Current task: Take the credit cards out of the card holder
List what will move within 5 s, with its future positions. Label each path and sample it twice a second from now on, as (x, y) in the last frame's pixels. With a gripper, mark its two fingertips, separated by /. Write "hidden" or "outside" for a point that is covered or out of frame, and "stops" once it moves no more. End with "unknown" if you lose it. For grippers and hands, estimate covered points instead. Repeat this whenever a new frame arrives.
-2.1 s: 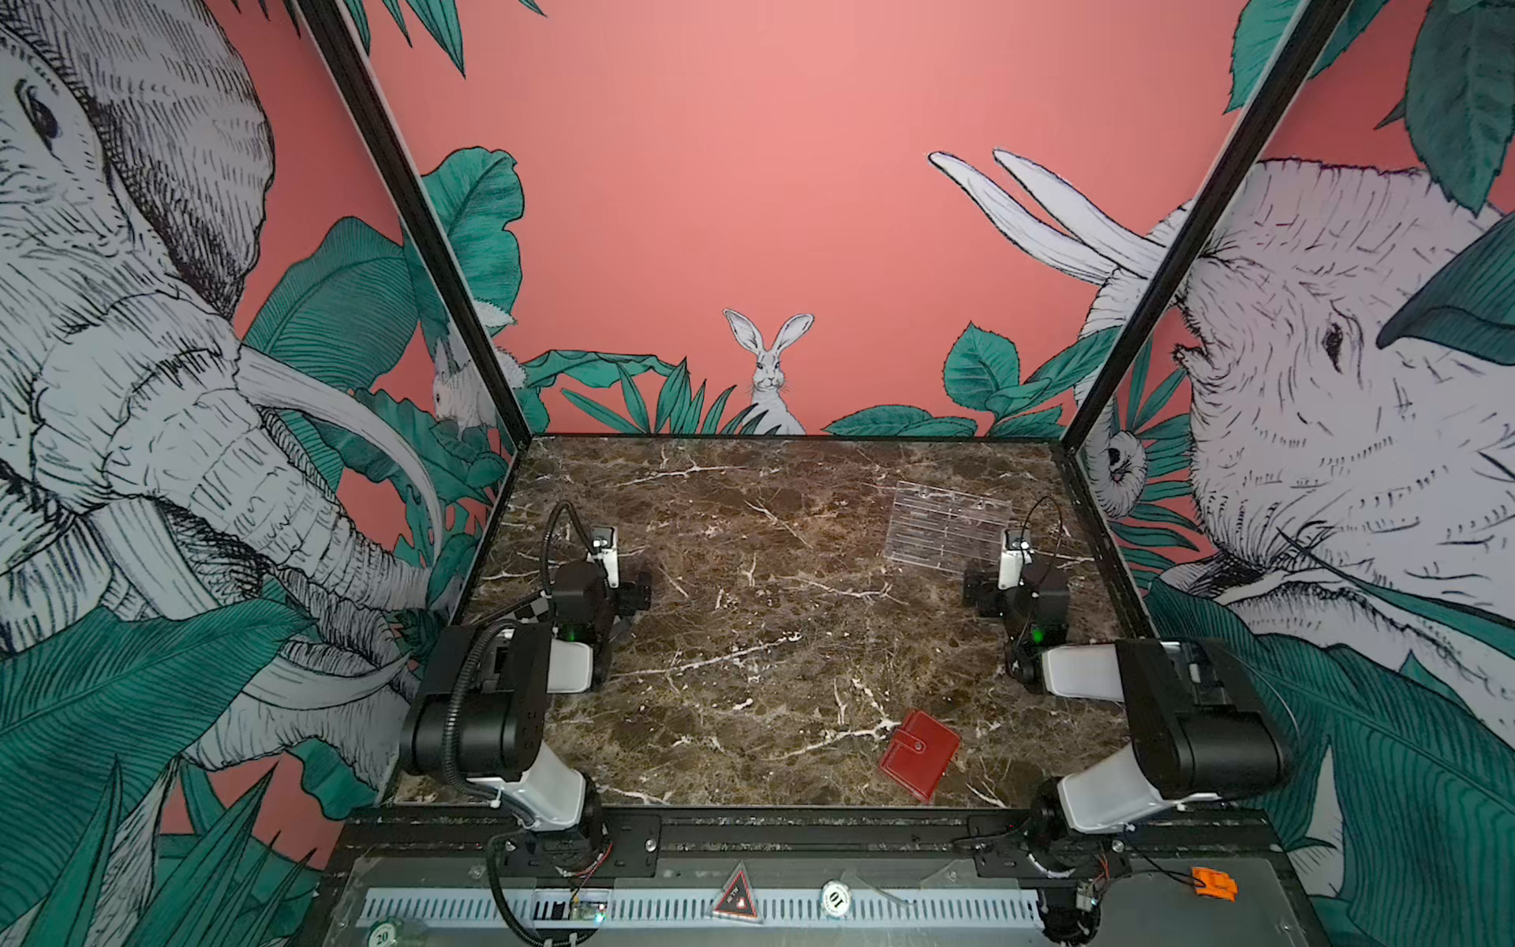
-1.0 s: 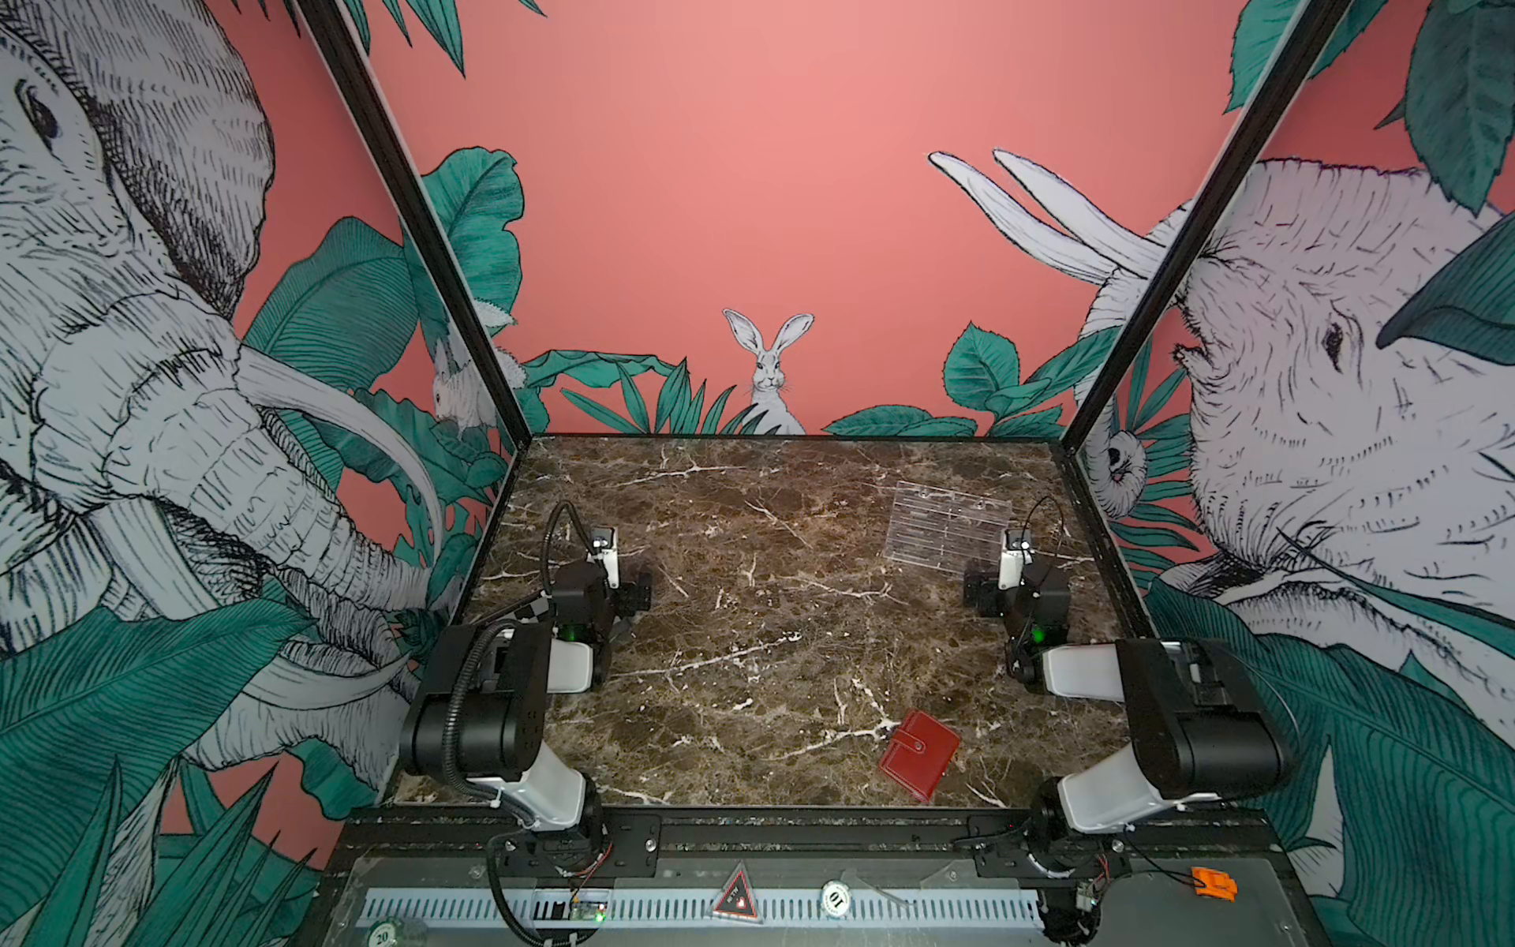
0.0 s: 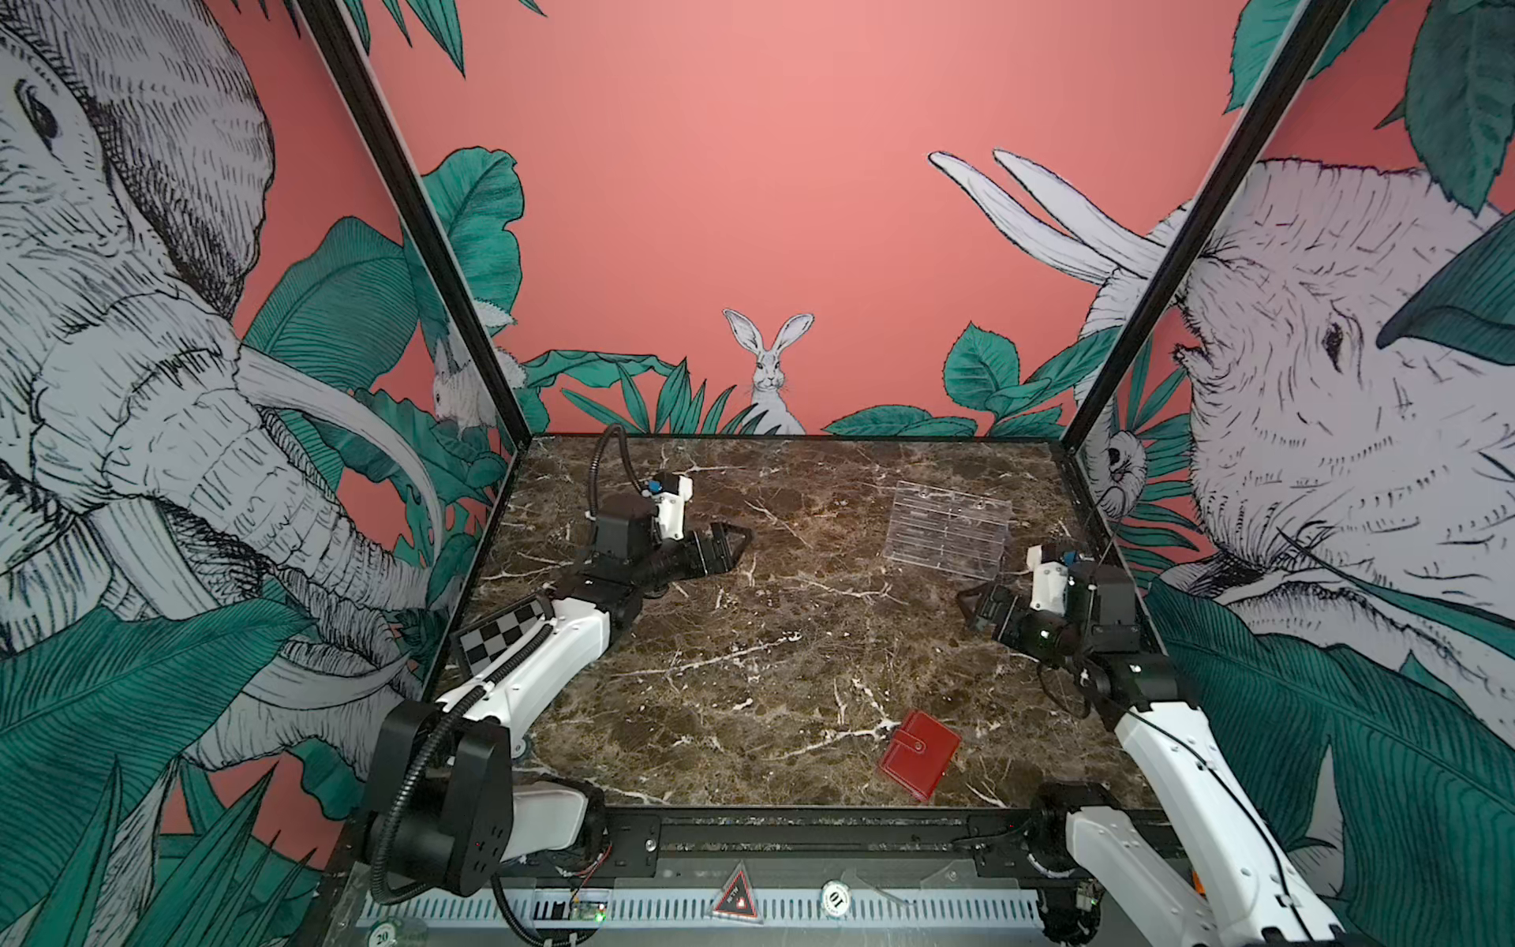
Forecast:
red card holder: (921, 753) (921, 753) (921, 753) (916, 750) (910, 705) (910, 647) (905, 600) (900, 594) (892, 593) (869, 597) (850, 619)
robot's left gripper: (708, 541)/(749, 533) (780, 611)/(818, 605) (801, 640)/(837, 632) (805, 640)/(836, 632) (812, 633)/(840, 623) (834, 615)/(852, 592) (864, 629)/(881, 605) (874, 617)/(888, 598) (884, 600)/(886, 597) (857, 591)/(860, 589) (846, 608)/(851, 609)
robot's right gripper: (958, 596)/(1005, 617) (947, 688)/(973, 712) (935, 733)/(959, 754) (929, 741)/(943, 753) (928, 715)/(929, 717) (932, 651)/(933, 654) (921, 604)/(921, 607) (916, 598)/(916, 601) (916, 605)/(916, 607) (911, 593)/(920, 630) (894, 598)/(939, 607)

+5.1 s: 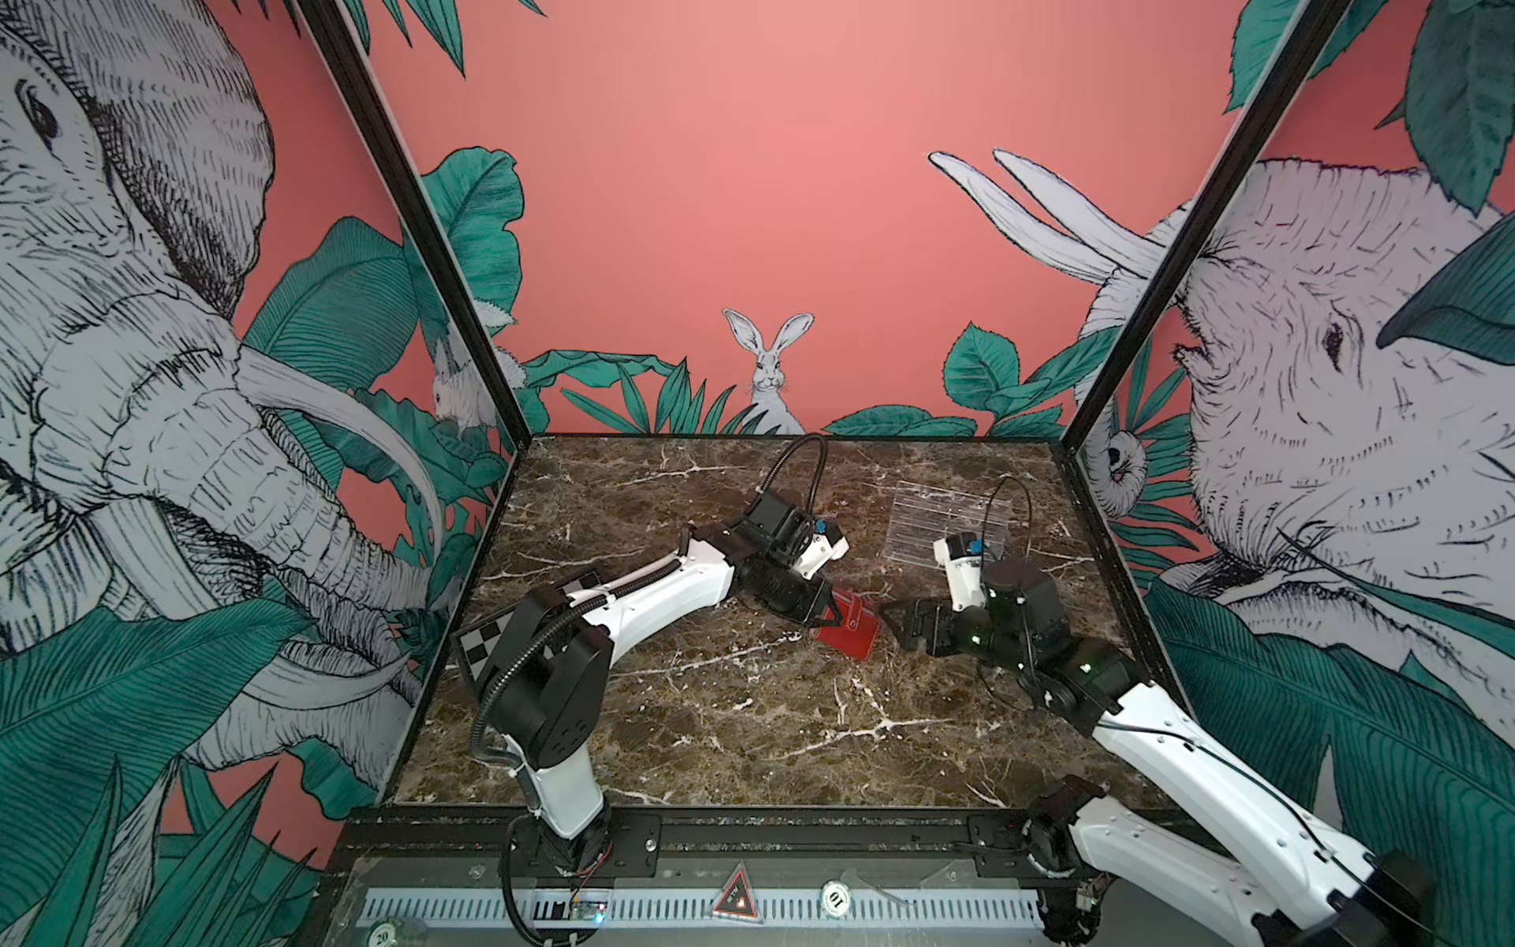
red card holder: (845, 625) (831, 658) (838, 656) (835, 653) (836, 633) (846, 597) (855, 568) (856, 565) (849, 589) (840, 644) (837, 677)
robot's left gripper: (835, 619)/(840, 621) (823, 649)/(827, 654) (829, 646)/(831, 653) (829, 645)/(830, 652) (827, 619)/(829, 646) (810, 555)/(829, 608) (829, 527)/(843, 568) (844, 546)/(846, 554) (837, 574)/(839, 577) (825, 655)/(828, 654) (828, 666)/(831, 665)
robot's right gripper: (880, 610)/(926, 605) (859, 644)/(889, 604) (857, 661)/(875, 619) (853, 655)/(859, 634) (850, 648)/(851, 642) (871, 595)/(873, 590) (870, 579)/(871, 574) (871, 573)/(872, 568) (889, 582)/(916, 563) (896, 623)/(937, 634) (844, 657)/(882, 660)

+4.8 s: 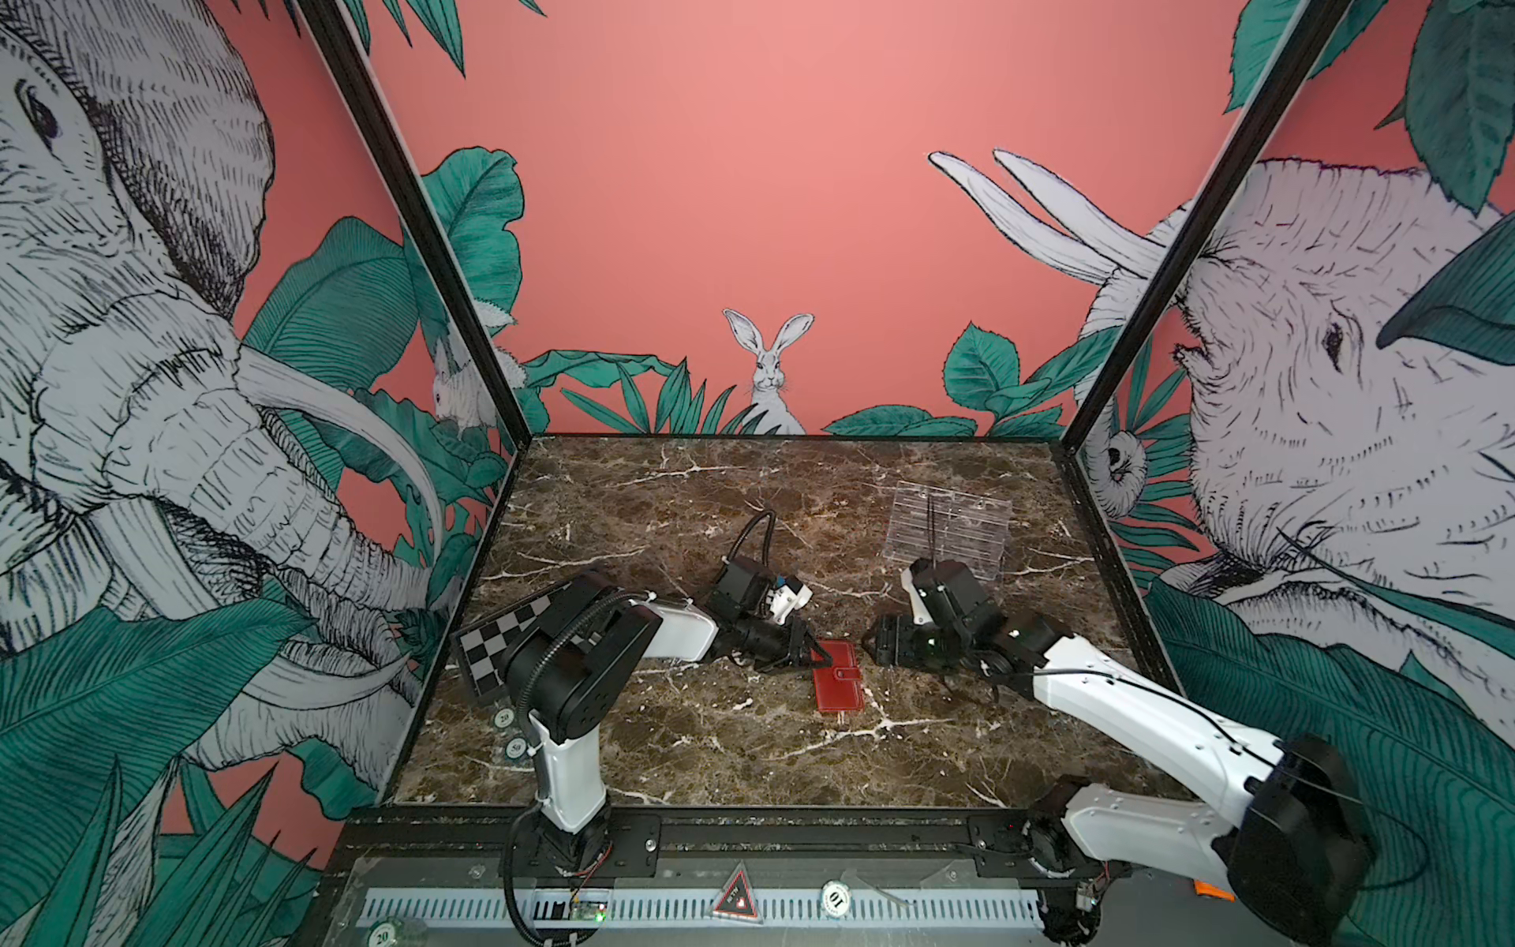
robot's left gripper: (827, 665)/(830, 664) (829, 667)/(832, 666) (829, 671)/(832, 670) (828, 672)/(831, 671) (828, 671)/(831, 670) (828, 669)/(832, 669) (827, 673)/(831, 673) (812, 668)/(840, 668) (793, 627)/(827, 629) (759, 562)/(805, 573) (732, 554)/(783, 569)
robot's right gripper: (863, 643)/(905, 650) (833, 673)/(867, 673) (834, 678)/(860, 676) (834, 676)/(850, 674) (841, 673)/(844, 672) (845, 673)/(848, 673) (881, 674)/(884, 674) (890, 680)/(893, 680) (896, 683)/(924, 687) (854, 647)/(884, 651) (856, 668)/(859, 669)

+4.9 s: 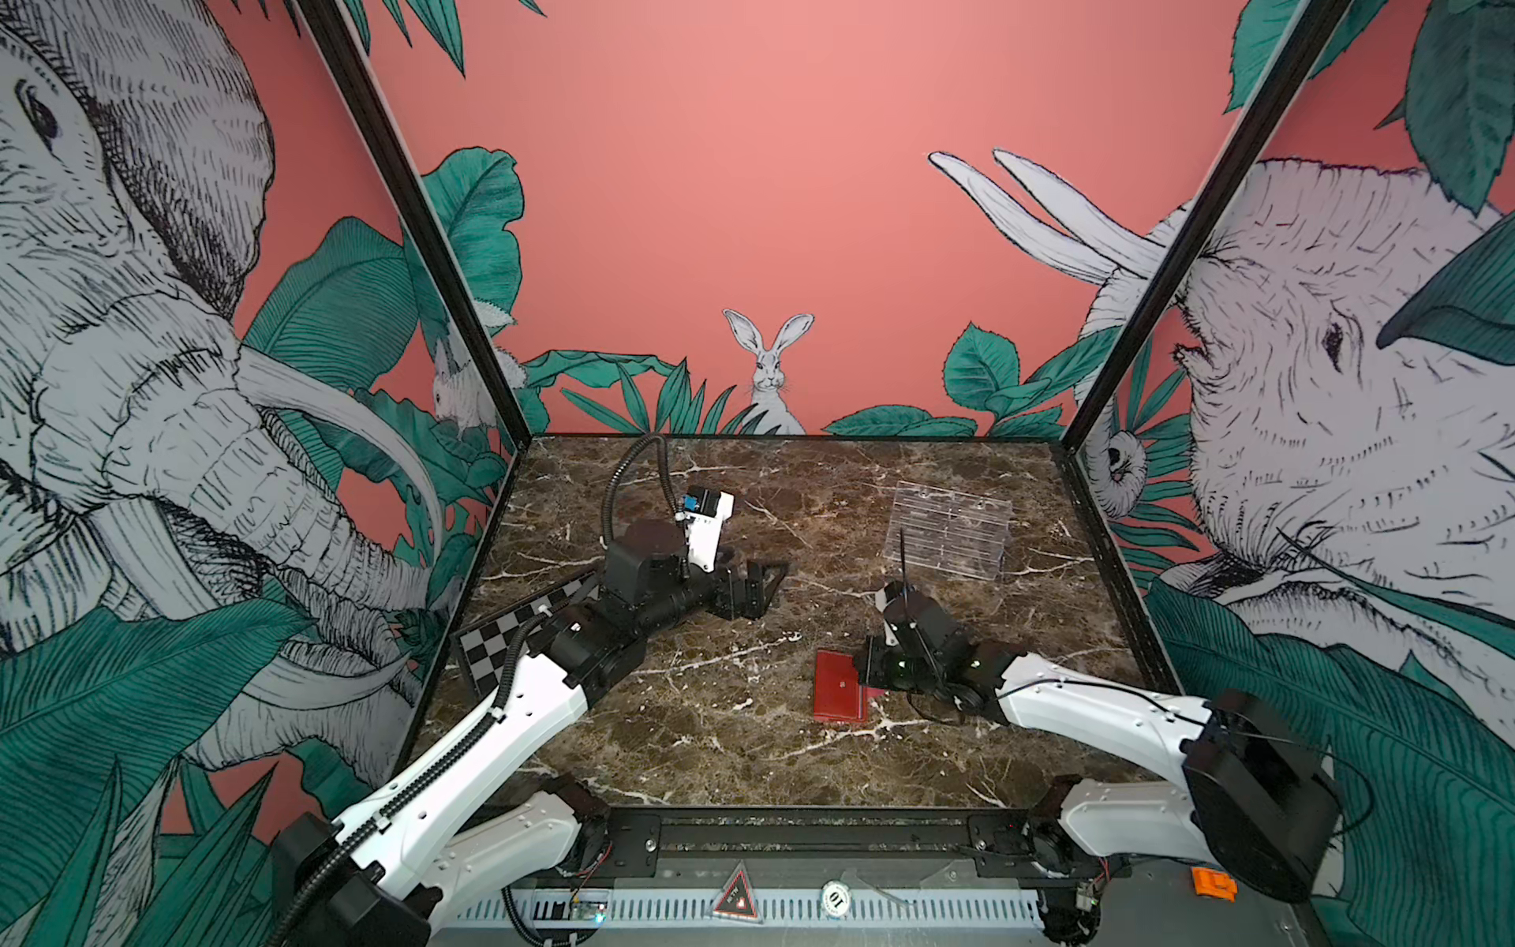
robot's left gripper: (734, 550)/(785, 565) (735, 577)/(784, 590) (742, 594)/(788, 603) (745, 598)/(790, 605) (749, 605)/(792, 610) (750, 605)/(793, 611) (777, 629)/(818, 640) (793, 665)/(835, 698) (792, 674)/(833, 708) (786, 670)/(827, 704) (780, 657)/(820, 685)

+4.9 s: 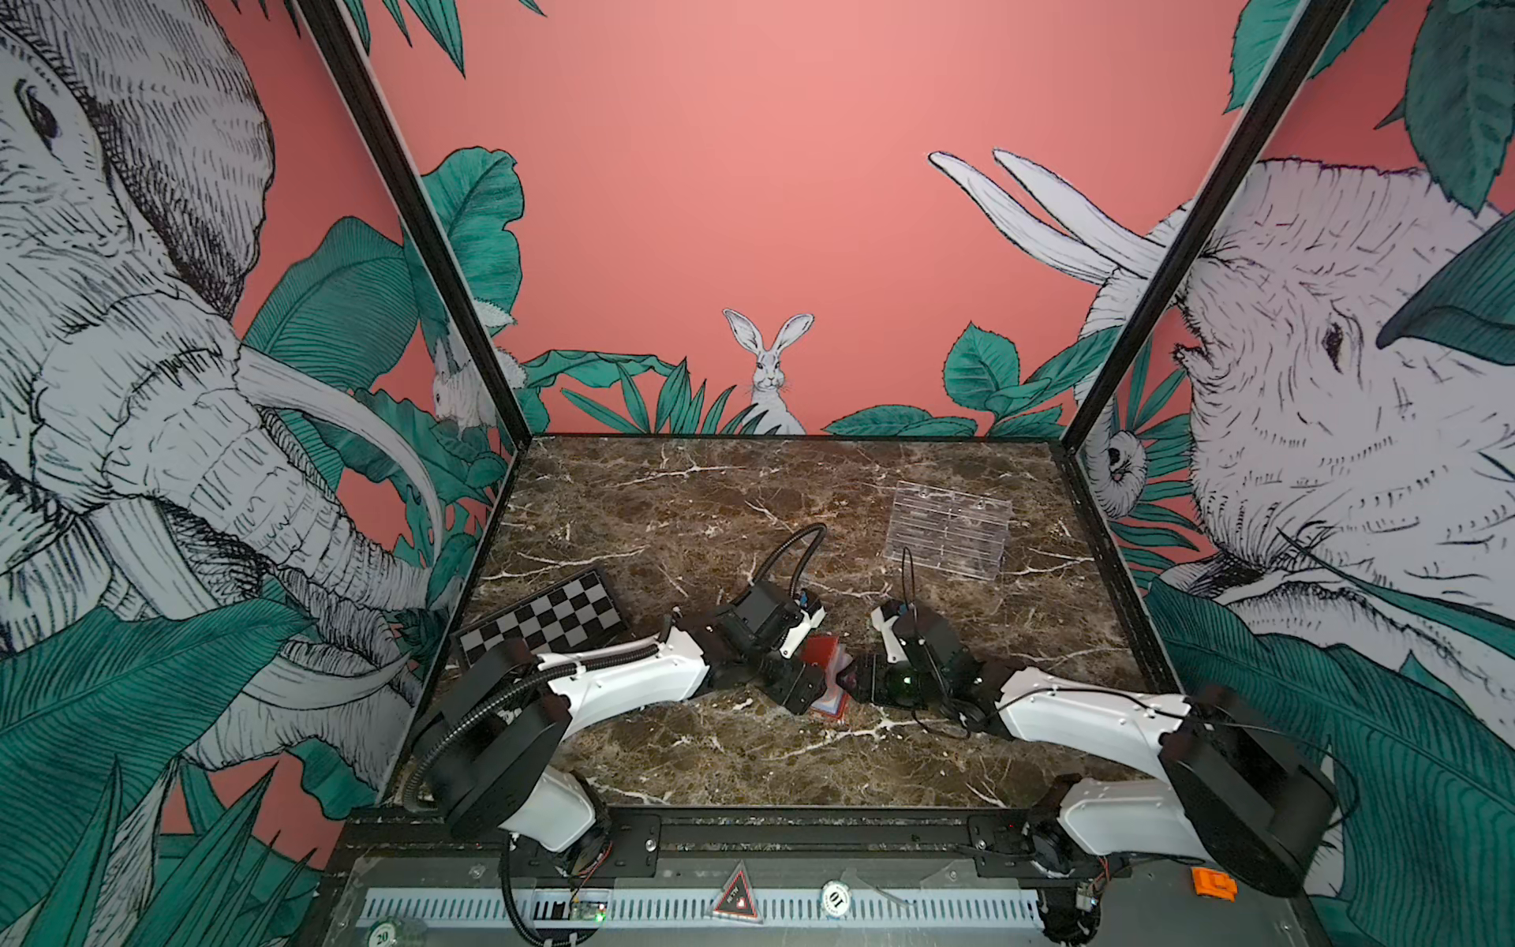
red card holder: (824, 677) (824, 668) (817, 656) (813, 648) (811, 655) (813, 664) (817, 670) stops
robot's left gripper: (781, 660)/(822, 690) (775, 652)/(805, 668) (777, 641)/(787, 645) (779, 641)/(780, 642) (778, 658)/(779, 658) (779, 669)/(780, 669) (771, 682)/(788, 676) (788, 656)/(788, 656) (785, 677)/(786, 676) stops
robot's right gripper: (837, 680)/(861, 685) (844, 686)/(871, 691) (839, 681)/(866, 685) (835, 656)/(863, 662) (818, 636)/(838, 643) (784, 636)/(795, 639) (776, 658)/(785, 660) (782, 662)/(791, 663) (793, 664)/(797, 665) (814, 634)/(841, 641) (836, 653)/(873, 661)

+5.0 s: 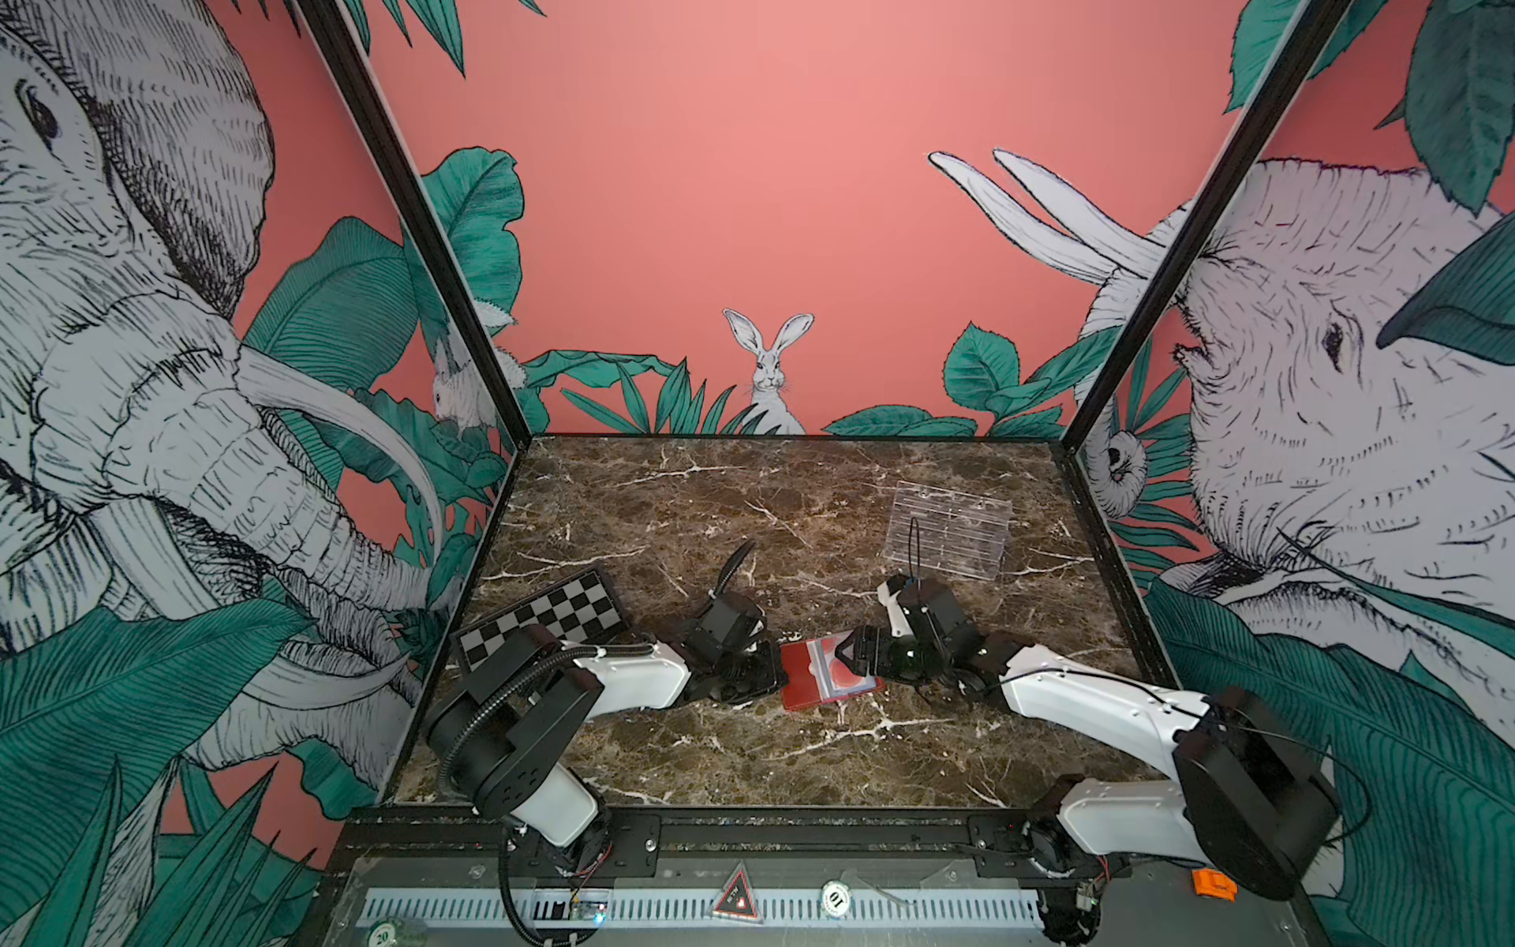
robot's left gripper: (786, 680)/(786, 680) (786, 681)/(787, 681) (787, 681)/(787, 681) (791, 679)/(792, 679) (792, 679)/(793, 679) (792, 679)/(793, 679) (792, 679)/(793, 679) (792, 679)/(793, 679) (791, 677)/(791, 677) (788, 668)/(788, 667) (771, 652)/(781, 649)
robot's right gripper: (836, 653)/(873, 661) (837, 663)/(873, 670) (837, 665)/(870, 671) (834, 658)/(864, 667) (830, 659)/(859, 668) (828, 659)/(856, 668) (827, 658)/(850, 666) (830, 657)/(848, 664) (827, 658)/(838, 662) stops

